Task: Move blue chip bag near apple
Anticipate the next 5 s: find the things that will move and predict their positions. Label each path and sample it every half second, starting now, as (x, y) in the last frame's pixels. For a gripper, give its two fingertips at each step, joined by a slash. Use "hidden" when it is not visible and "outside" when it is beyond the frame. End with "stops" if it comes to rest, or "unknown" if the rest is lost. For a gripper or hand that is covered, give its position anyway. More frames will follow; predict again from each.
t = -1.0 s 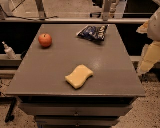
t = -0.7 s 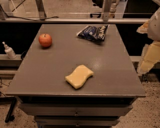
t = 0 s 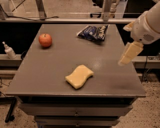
blue chip bag: (94, 33) (94, 33) (94, 33) (94, 33) (94, 33) (93, 31) (94, 31) (95, 31) (92, 31) (88, 33) (80, 36)
robot gripper: (120, 64)/(124, 28) (109, 56)/(115, 24) (102, 49)/(109, 21) (99, 47)/(106, 20) (98, 45)/(104, 23) (101, 38)/(104, 27) (103, 33)/(105, 26) (105, 28)/(106, 24) (102, 26)/(104, 23) (98, 28)/(99, 25) (90, 30)/(91, 27)

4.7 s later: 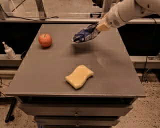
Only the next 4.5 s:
blue chip bag: (86, 34) (77, 37) (67, 40) (60, 44) (55, 46) (53, 46) (52, 46) (56, 45) (57, 47) (57, 49)
robot gripper: (96, 29)/(98, 25) (87, 31)/(88, 28) (77, 34)/(78, 31) (70, 38)/(72, 34) (67, 41)/(68, 37) (65, 43)/(66, 40) (65, 44)/(67, 40) (68, 43)/(70, 39) (69, 47)/(73, 36) (70, 52)/(79, 30)

